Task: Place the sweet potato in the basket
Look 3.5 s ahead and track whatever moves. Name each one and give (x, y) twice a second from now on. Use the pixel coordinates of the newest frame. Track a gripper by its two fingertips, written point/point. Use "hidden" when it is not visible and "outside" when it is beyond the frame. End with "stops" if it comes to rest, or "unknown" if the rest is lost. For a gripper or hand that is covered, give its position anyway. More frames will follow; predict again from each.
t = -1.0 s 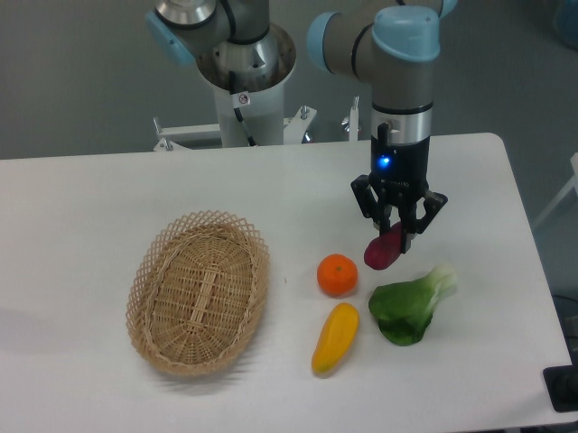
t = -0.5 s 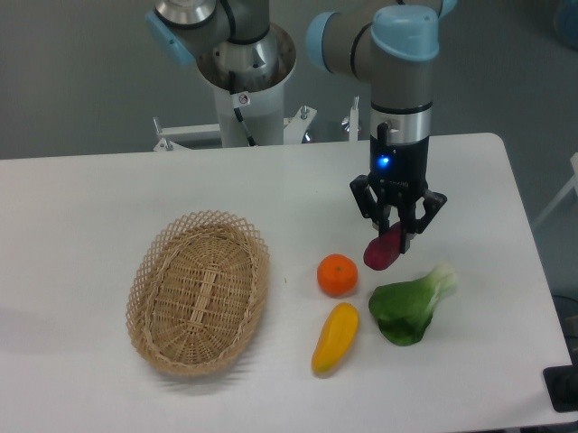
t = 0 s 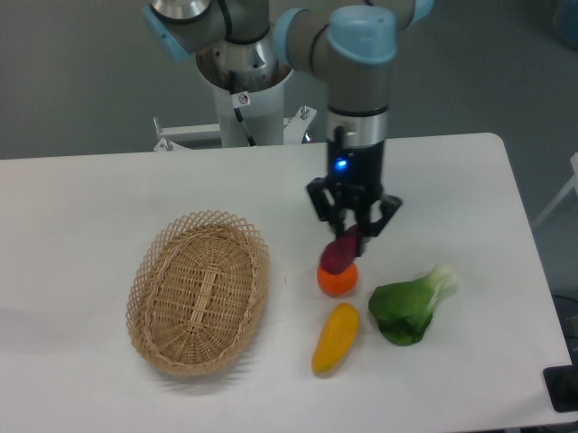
purple sweet potato: (342, 250) (258, 266) (206, 284) (194, 298) (204, 310) (210, 312) stops
gripper: (362, 251)/(346, 247) (275, 266)/(261, 259) (222, 283)/(210, 275) (209, 289)/(196, 279) (216, 301)/(182, 273) (228, 314)/(188, 289) (321, 270)/(277, 249) (383, 211)/(344, 179)

